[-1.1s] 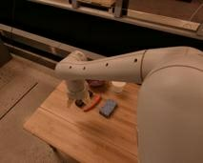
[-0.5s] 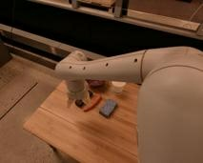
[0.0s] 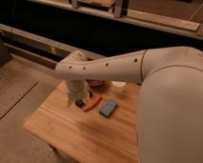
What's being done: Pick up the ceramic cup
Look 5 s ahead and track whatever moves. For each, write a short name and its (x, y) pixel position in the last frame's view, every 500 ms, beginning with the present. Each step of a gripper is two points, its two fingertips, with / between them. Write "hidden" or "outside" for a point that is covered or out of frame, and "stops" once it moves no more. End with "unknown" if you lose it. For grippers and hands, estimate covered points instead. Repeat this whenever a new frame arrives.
robot's right gripper: (70, 109)/(90, 106) (70, 109)/(90, 106) (70, 109)/(90, 106) (70, 109)/(90, 106) (69, 109)/(89, 106) (68, 107)/(86, 103) (74, 97)/(92, 94) (83, 91)/(101, 90) (95, 88)/(112, 88) (106, 82)/(124, 83) (106, 82)/(123, 82)

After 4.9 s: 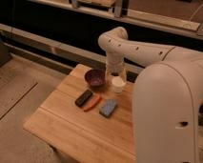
white ceramic cup: (118, 85) (118, 85) (118, 85) (118, 85) (117, 85) (116, 83) (117, 81) (114, 84) stops
robot's right gripper: (106, 82)/(124, 83) (103, 81)/(119, 81) (101, 84)/(117, 83) (105, 85)/(114, 85) (109, 86)/(111, 86) (109, 83)/(110, 83) (108, 82)/(109, 82) (105, 84)/(107, 84) stops

